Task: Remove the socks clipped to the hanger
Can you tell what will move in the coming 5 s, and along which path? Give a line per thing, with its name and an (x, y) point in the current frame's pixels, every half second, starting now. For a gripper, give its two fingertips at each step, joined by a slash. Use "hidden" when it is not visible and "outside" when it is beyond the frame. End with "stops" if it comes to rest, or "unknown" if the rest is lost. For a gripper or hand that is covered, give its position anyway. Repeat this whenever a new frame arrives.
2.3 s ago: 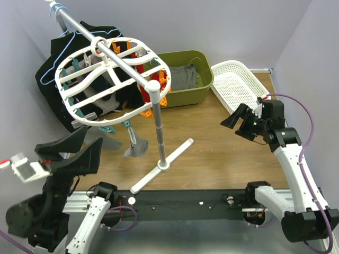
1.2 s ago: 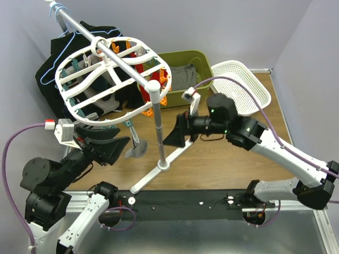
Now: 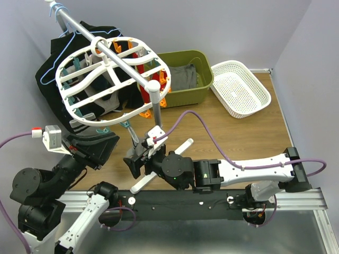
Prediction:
grey striped sock: (136, 147) (133, 152) (130, 159) (126, 163) (126, 166) (124, 169) (123, 171) (123, 172) (126, 173) (128, 176) (129, 177)
grey striped sock: (92, 133) (93, 133) (93, 133) (93, 133) (98, 135) (96, 134) (90, 134) (84, 132) (86, 133) (84, 132) (89, 133)
navy sock with yellow motif: (69, 112) (69, 113) (70, 113) (70, 114) (74, 117) (71, 116) (68, 112) hidden hidden hidden (70, 113)
robot's left gripper: (115, 132)/(117, 135) (112, 131)/(123, 140) (114, 148)/(124, 162) (128, 152)/(136, 161) (132, 157)/(132, 157) (131, 163)/(131, 163) (130, 167)/(130, 167) (130, 168)/(130, 168) (133, 167)/(133, 167) (138, 171)/(138, 171) (137, 176)/(137, 176)
robot's right gripper: (124, 158)/(141, 143) (129, 145)/(129, 145) (123, 149)/(123, 149) (120, 149)/(120, 149) (116, 147)/(129, 139) (122, 136)/(142, 124) (117, 130)/(135, 118) (107, 135)/(123, 125) (112, 130)/(118, 126) (113, 129)/(118, 125) (113, 133)/(123, 126)

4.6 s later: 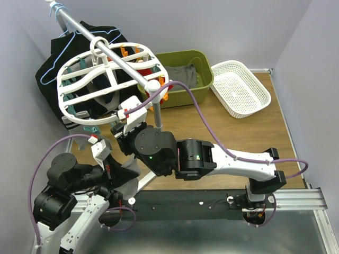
grey striped sock: (129, 177) (129, 177) (129, 179) (130, 182) (131, 186) (142, 174) (186, 155) (228, 95) (234, 95) (233, 98) (233, 98)
grey striped sock: (83, 132) (91, 133) (99, 135) (108, 138) (110, 138) (108, 137) (103, 137) (103, 136) (101, 137) (103, 137) (105, 137)
navy sock with yellow motif: hidden (70, 113) (75, 117) (82, 124) (85, 128) (83, 124) (79, 123) stops
robot's left gripper: (139, 173)/(139, 173) (136, 175)/(136, 175) (136, 177)/(136, 177) (137, 180)/(137, 180) (138, 178)/(138, 178) (130, 166)/(134, 179) (118, 150)/(123, 156) (115, 148)/(120, 153) (94, 146)/(99, 150) (80, 137)/(86, 136) (96, 137)/(101, 135)
robot's right gripper: (113, 129)/(118, 125) (115, 139)/(129, 129) (144, 171)/(159, 152) (133, 191)/(141, 169) (135, 180)/(135, 180) (146, 168)/(146, 168) (190, 157)/(190, 157) (234, 93)/(234, 93) (242, 79)/(247, 81) (232, 88)/(248, 92) (205, 118)/(220, 117)

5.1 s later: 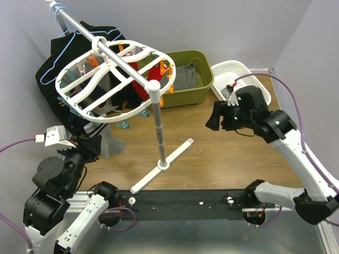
grey striped sock: (105, 137) (107, 134) (112, 143) (114, 140) (112, 141) (114, 143) (116, 143) (117, 142) (119, 142) (121, 143) (123, 146)
robot's left gripper: (97, 135)/(100, 135) (104, 133)/(104, 133) (111, 138)/(111, 138) (115, 142)/(115, 142) (113, 142)/(113, 142) (87, 126)/(96, 124) (96, 121)/(102, 120) (98, 117)/(102, 116) (93, 119)/(104, 118) (98, 119)/(107, 116) (97, 113)/(99, 113)
robot's right gripper: (207, 124)/(221, 124) (190, 150)/(198, 144) (138, 190)/(148, 173) (115, 169)/(132, 154) (119, 153)/(119, 153) (121, 156)/(121, 156) (122, 155)/(122, 155) (121, 155)/(121, 155) (124, 154)/(124, 154) (124, 155)/(124, 155) (129, 158)/(129, 158)

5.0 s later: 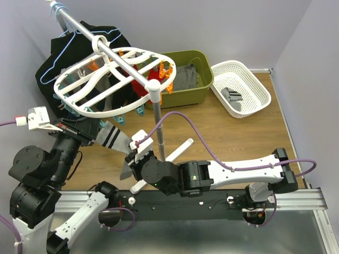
grey striped sock: (120, 144) (172, 167) (209, 133) (239, 86) (235, 96) stops
black sock with white stripes: (68, 117) (68, 117) (70, 122) (73, 129) (76, 129) (76, 129) (76, 129) (75, 129) (72, 130) stops
robot's left gripper: (97, 113)/(99, 113) (99, 111)/(101, 111) (108, 113)/(109, 113) (119, 115)/(120, 116) (123, 115)/(124, 115) stops
robot's right gripper: (126, 157)/(126, 157) (174, 162)/(174, 162) (215, 123)/(215, 123) (247, 75)/(247, 75) (235, 90)/(251, 93) (201, 131)/(218, 131) (157, 194)/(171, 180) (110, 174)/(127, 157) (98, 152)/(116, 137) (90, 143)/(107, 130) (98, 135)/(98, 135)

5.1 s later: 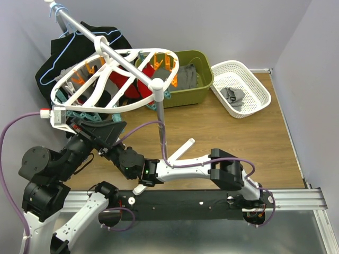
navy sock with yellow motif: hidden (100, 136) (103, 137) (106, 139) (107, 140) (107, 140) (115, 149) (129, 165) (162, 165) (192, 151) (217, 129)
black sock with white stripes: (73, 132) (75, 126) (77, 124) (79, 124) (80, 125) (81, 124) (82, 125) (83, 129) (76, 131) (78, 134) (83, 137)
white oval clip hanger: (114, 80) (119, 77) (119, 76) (120, 77) (122, 76) (122, 76) (119, 77) (114, 80) (111, 84) (111, 85) (112, 86)
white and silver clothes rack: (159, 105) (161, 103) (164, 101) (166, 99) (166, 99) (166, 99) (165, 101) (163, 104) (163, 104) stops
robot's left gripper: (121, 119)/(125, 121) (103, 136)/(107, 140) (76, 132)/(78, 131) (88, 117)/(91, 115) (87, 118)/(94, 113) (85, 114)/(92, 108) (87, 107)/(90, 105) (82, 113)/(85, 111) (82, 114)/(84, 113) (81, 116)/(84, 116) (92, 121)/(94, 122)
robot's right gripper: (100, 136)/(100, 136) (103, 140)/(103, 140) (107, 143)/(107, 143) (112, 145)/(112, 145) (112, 146)/(112, 146) (112, 147)/(112, 147) (113, 148)/(113, 148) (128, 160)/(128, 160) (160, 161)/(160, 161) (198, 150)/(198, 150) (222, 121)/(222, 121)

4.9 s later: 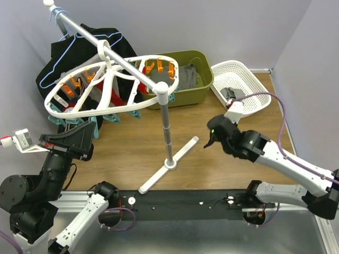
navy sock with yellow motif: (213, 138) (231, 104) (244, 96) (248, 101) stops
black sock with white stripes: (81, 137) (86, 140) (84, 142) (84, 141) (89, 143) (88, 143) (86, 144) (85, 144) (89, 141) (94, 137) (94, 143)
white oval clip hanger: (112, 86) (114, 86) (116, 87) (116, 86) (119, 84) (119, 84) (119, 85) (117, 86) (120, 83) (123, 80) (124, 79)
robot's left gripper: (91, 121)/(93, 121) (97, 123)/(99, 123) (99, 122)/(100, 122) (100, 121)/(101, 122) (102, 121)/(103, 122) (102, 121)/(103, 122) (103, 122)/(104, 122) (103, 123)/(103, 122) (102, 125)/(102, 125) (86, 133)/(93, 140) (67, 134)/(73, 132)
robot's right gripper: (217, 128)/(217, 128) (238, 92)/(238, 92) (240, 90)/(253, 94) (215, 116)/(230, 118) (189, 175)/(202, 168) (120, 186)/(134, 168) (97, 165)/(111, 146) (76, 156)/(91, 138) (87, 147)/(88, 145) (93, 149)/(94, 149) (101, 160)/(102, 159)

